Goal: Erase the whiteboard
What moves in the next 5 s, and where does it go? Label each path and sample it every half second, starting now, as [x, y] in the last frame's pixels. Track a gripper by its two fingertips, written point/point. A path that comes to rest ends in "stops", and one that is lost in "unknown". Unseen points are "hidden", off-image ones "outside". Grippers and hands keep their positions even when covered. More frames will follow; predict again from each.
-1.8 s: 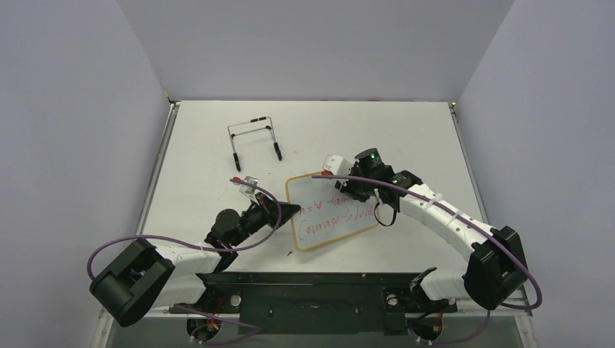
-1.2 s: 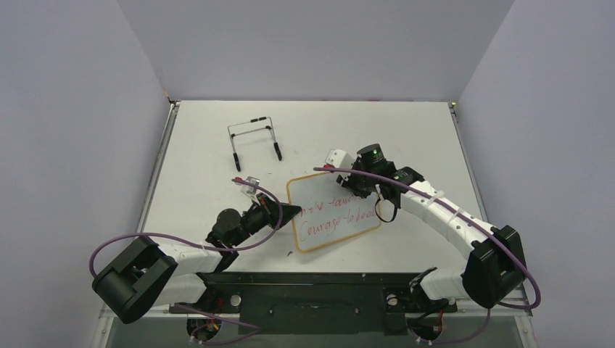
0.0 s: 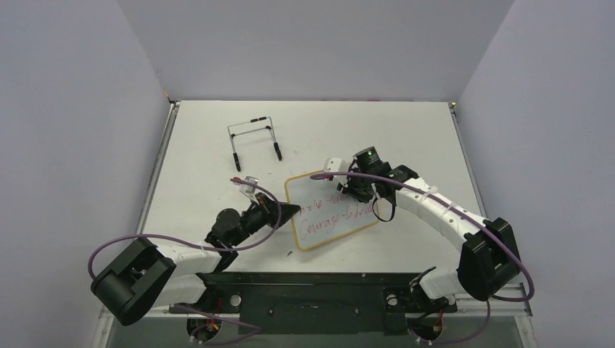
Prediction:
small blue and black eraser: [349, 190] [348, 187] [348, 183] [347, 180] [341, 191] [344, 190] [348, 188] [352, 182] [353, 179] [349, 187] [360, 177]
robot's right gripper: [355, 193]/[356, 188] [350, 197]/[352, 192] [353, 193]/[355, 188] [351, 184]/[354, 180] [345, 197]/[347, 192] [354, 189]/[356, 185] [357, 182]/[360, 177] [348, 192]/[350, 187] [360, 181]/[363, 177] [356, 186]/[359, 181] [356, 193]/[359, 189]

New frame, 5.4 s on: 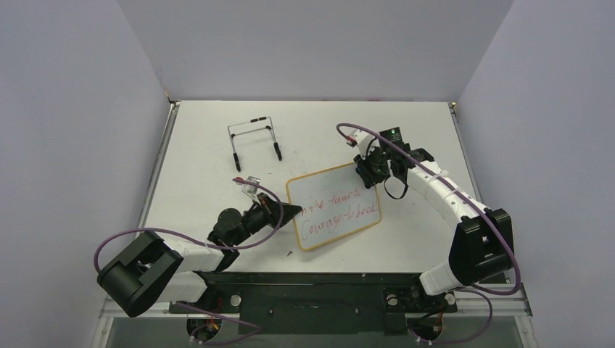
small blue and black eraser: [363, 173] [353, 186] [359, 181] [365, 175] [367, 177] [365, 183] [363, 189] [371, 180] [365, 192] [375, 176] [370, 170]
robot's right gripper: [364, 178]/[367, 174] [355, 192]/[357, 188] [371, 178]/[374, 175] [363, 182]/[366, 179] [368, 188]/[371, 184] [376, 177]/[380, 173] [365, 195]/[367, 191] [376, 186]/[379, 182] [366, 199]/[369, 195] [377, 181]/[380, 178] [374, 179]/[377, 175]

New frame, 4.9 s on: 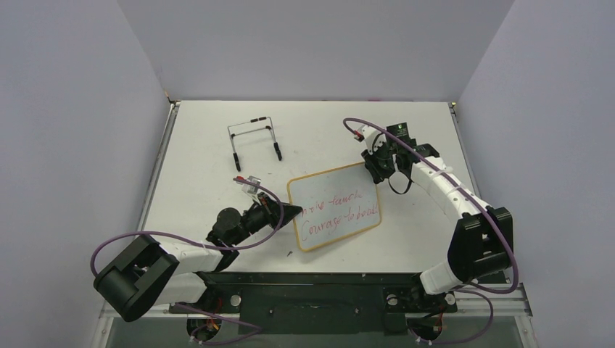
small blue and black eraser: [372, 168] [358, 177] [342, 186] [328, 194] [323, 197] [318, 200] [309, 215] [315, 199] [315, 198] [321, 196] [320, 202]
robot's right gripper: [373, 173]/[377, 169] [367, 202]/[369, 198] [360, 179]/[363, 175] [328, 197]/[329, 192] [326, 208]/[326, 202] [326, 201]/[327, 195] [317, 215]/[317, 209] [316, 204]/[318, 199] [319, 203]/[320, 198] [325, 201]/[326, 196] [323, 207]/[323, 202]

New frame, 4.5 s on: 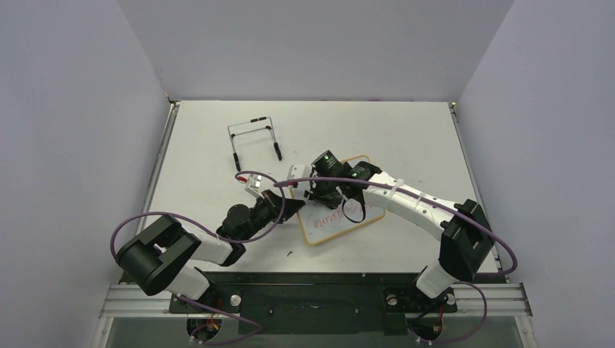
small blue and black eraser: [321, 196] [320, 202] [319, 208] [321, 211] [322, 214] [326, 204] [334, 198] [336, 195] [332, 199] stops
robot's right gripper: [325, 201]/[326, 195] [323, 207]/[324, 202] [326, 208]/[327, 203] [325, 205]/[326, 200] [326, 214]/[326, 209] [333, 206]/[334, 201] [341, 200]/[343, 195] [340, 201]/[341, 196] [337, 205]/[338, 200] [337, 205]/[339, 200] [345, 197]/[348, 192]

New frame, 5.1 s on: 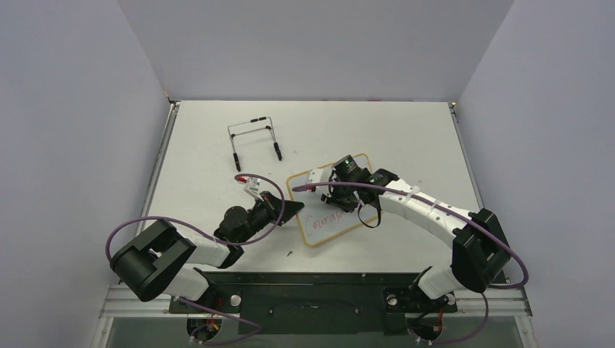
small blue and black eraser: [334, 200] [343, 192] [338, 200] [338, 199] [334, 199] [333, 197] [330, 200] [333, 199] [339, 190] stops
robot's right gripper: [340, 204]/[341, 199] [350, 195]/[352, 190] [346, 201]/[348, 196] [342, 208]/[343, 203] [341, 199]/[343, 194] [346, 189]/[349, 185] [339, 196]/[341, 191] [335, 205]/[337, 200] [342, 193]/[344, 188] [339, 192]/[342, 187] [325, 209]/[327, 203]

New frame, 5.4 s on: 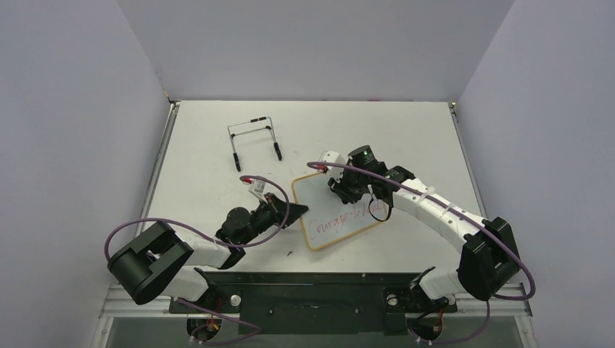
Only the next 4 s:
yellow-framed whiteboard: [340, 206] [340, 206] [340, 205] [338, 204] [335, 202] [333, 200] [333, 199] [333, 200] [327, 197]
small blue and black eraser: [340, 190] [345, 185] [330, 203] [323, 210] [315, 217] [305, 228] [308, 209] [317, 200] [333, 192]
robot's left gripper: [307, 206]/[308, 206] [306, 206]/[307, 207] [306, 207]/[307, 207] [305, 205]/[306, 205] [303, 204]/[304, 204] [300, 202]/[301, 201] [300, 203]/[301, 203] [301, 204]/[302, 203] [294, 202]/[295, 202]
robot's right gripper: [340, 194]/[342, 189] [344, 188]/[347, 184] [329, 206]/[331, 201] [322, 208]/[324, 203] [318, 209]/[319, 204] [314, 212]/[314, 206] [321, 194]/[323, 189] [323, 197]/[325, 192] [337, 198]/[340, 193]

